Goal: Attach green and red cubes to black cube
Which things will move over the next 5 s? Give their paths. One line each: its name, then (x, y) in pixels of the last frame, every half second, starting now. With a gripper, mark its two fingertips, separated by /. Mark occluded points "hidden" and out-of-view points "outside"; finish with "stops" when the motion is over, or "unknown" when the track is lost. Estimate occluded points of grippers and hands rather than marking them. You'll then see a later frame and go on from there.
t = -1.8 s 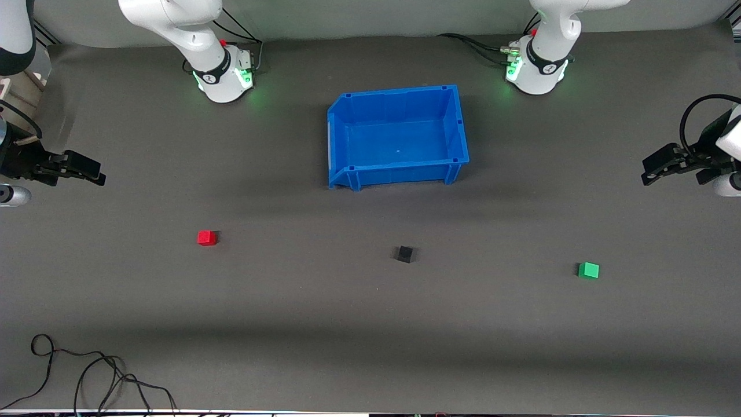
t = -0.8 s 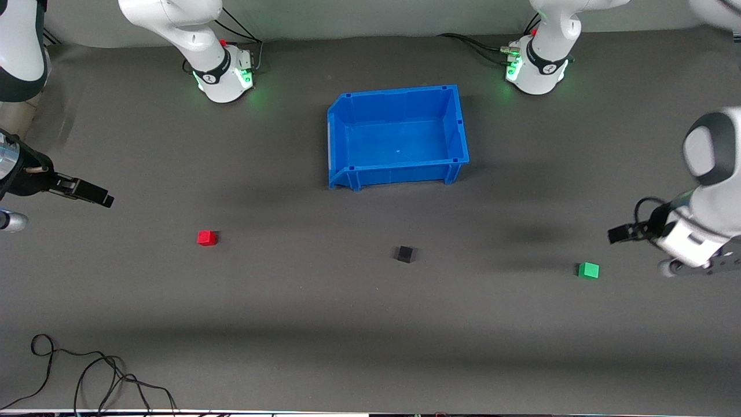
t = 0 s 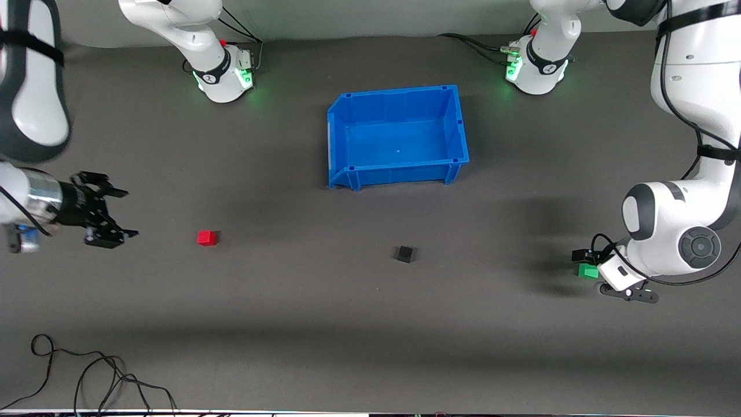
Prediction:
red cube: (206, 237) (206, 237) (206, 237) (206, 237) (206, 237) (205, 240) (207, 244) (233, 246) (285, 244) (333, 247) (357, 249)
green cube: (588, 270) (588, 270) (588, 270) (588, 270) (577, 273) (555, 279) (531, 280) (503, 275) (475, 263) (448, 253) (431, 253)
robot's left gripper: (576, 260)/(608, 264) (578, 261)/(607, 268) (574, 267)/(604, 274) (580, 270)/(597, 274) (577, 275)/(591, 277) (544, 285)/(554, 277) (538, 290)/(540, 276) (502, 283)/(502, 269) (473, 273)/(472, 259) (451, 259)/(451, 246) (427, 264)/(428, 252)
robot's right gripper: (124, 196)/(134, 232) (161, 225)/(163, 260) (184, 230)/(184, 262) (202, 231)/(201, 260) (204, 227)/(204, 256) (207, 234)/(207, 250) (209, 239)/(209, 252) (232, 242)/(231, 256) (289, 239)/(289, 254) (339, 242)/(339, 256) (361, 248)/(361, 261)

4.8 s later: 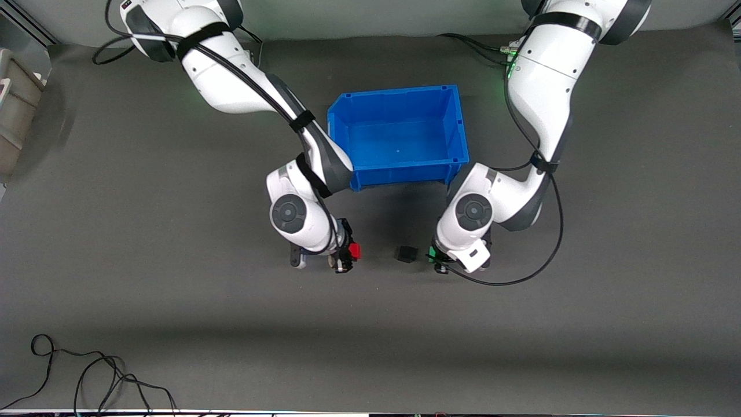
red cube: (352, 250) (364, 248) (375, 245) (379, 248) (382, 252) (381, 254) stops
green cube: (435, 254) (426, 253) (417, 253) (411, 251) (407, 250) (406, 250) (407, 250) (408, 252) (407, 255) stops
robot's left gripper: (435, 262)/(436, 249) (423, 264)/(424, 252) (416, 262)/(417, 250) (412, 260)/(414, 247) (407, 258)/(408, 245) (406, 258)/(408, 246) (407, 259)/(408, 246) (410, 260)/(410, 248) (409, 263)/(408, 250) stops
robot's right gripper: (353, 247)/(353, 260) (369, 246)/(369, 259) (376, 241)/(377, 253) (378, 243)/(378, 255) (381, 249)/(380, 261) (380, 250)/(380, 263) (381, 253)/(380, 265) stops

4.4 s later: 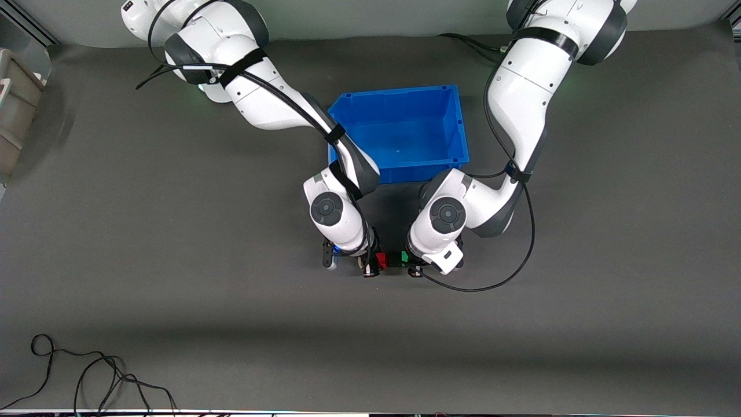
robot's left gripper: (408, 266)/(408, 253) (409, 266)/(408, 252) (419, 285)/(418, 253) (483, 267)/(504, 237) (568, 240)/(606, 227) (630, 208)/(673, 201) (649, 178)/(697, 175) (656, 180)/(707, 178) (659, 184)/(711, 181) (658, 178)/(708, 176) (650, 179)/(699, 176)
robot's right gripper: (380, 257)/(380, 269) (380, 256)/(380, 269) (380, 248)/(380, 278) (361, 246)/(363, 279) (260, 221)/(273, 258) (155, 192)/(188, 214) (111, 195)/(152, 201) (107, 205)/(148, 208) (89, 208)/(132, 209) (78, 196)/(119, 198) (68, 181)/(111, 183)

